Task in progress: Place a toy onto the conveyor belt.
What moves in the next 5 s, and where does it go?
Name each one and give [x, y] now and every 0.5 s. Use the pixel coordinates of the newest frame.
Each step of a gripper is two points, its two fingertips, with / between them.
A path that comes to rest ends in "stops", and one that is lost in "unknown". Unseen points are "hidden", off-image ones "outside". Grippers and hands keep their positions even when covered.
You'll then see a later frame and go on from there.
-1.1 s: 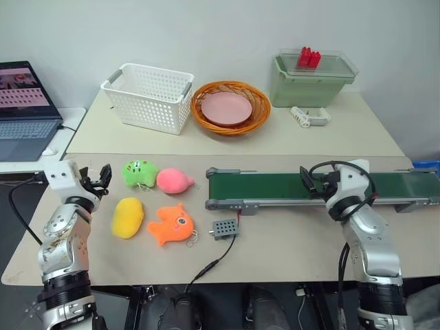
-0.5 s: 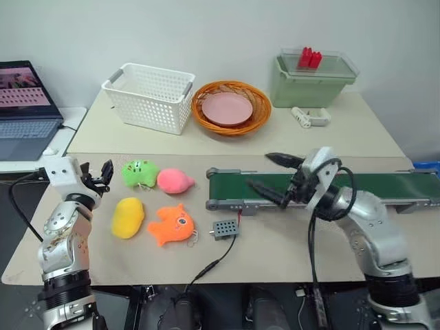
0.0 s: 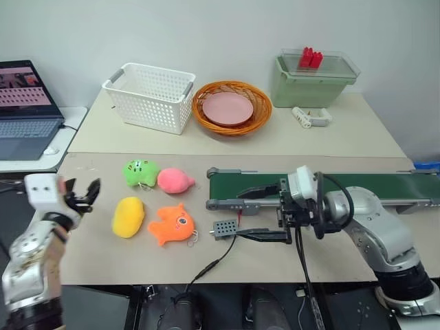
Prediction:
yellow plush toy: [129, 217] [129, 217] [129, 216] [131, 215] [134, 214] [133, 207] [124, 196] [145, 158] [204, 150] [238, 171] [239, 177]
left gripper: [99, 179]/[75, 179] [98, 226]/[82, 210] [112, 237]/[111, 217] [130, 235]/[123, 217] [133, 233]/[124, 216] [135, 221]/[127, 205] [124, 207]/[120, 199] [146, 168]/[143, 162] [203, 160]/[202, 152] [234, 178]/[236, 171] [234, 184]/[236, 177]
right gripper: [235, 233]/[236, 196] [231, 228]/[234, 194] [231, 228]/[234, 195] [233, 221]/[238, 188] [235, 216]/[241, 184] [236, 216]/[242, 183] [237, 215]/[243, 183] [242, 214]/[249, 183] [249, 213]/[258, 184] [252, 212]/[263, 184] [256, 211]/[267, 183]

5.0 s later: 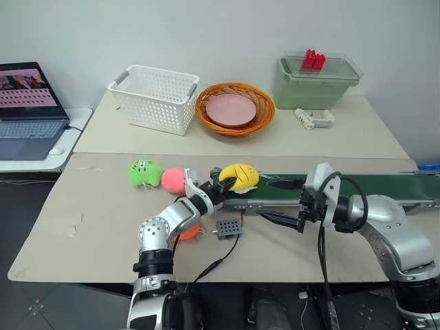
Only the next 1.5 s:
yellow plush toy: [239, 177] [245, 174] [274, 173] [305, 175]
left gripper: [234, 184]/[236, 177] [235, 181]/[244, 166] [211, 169]/[227, 156] [181, 153]/[201, 149]
right gripper: [256, 211]/[267, 183] [256, 211]/[267, 183] [259, 204]/[271, 176] [263, 195]/[275, 166]

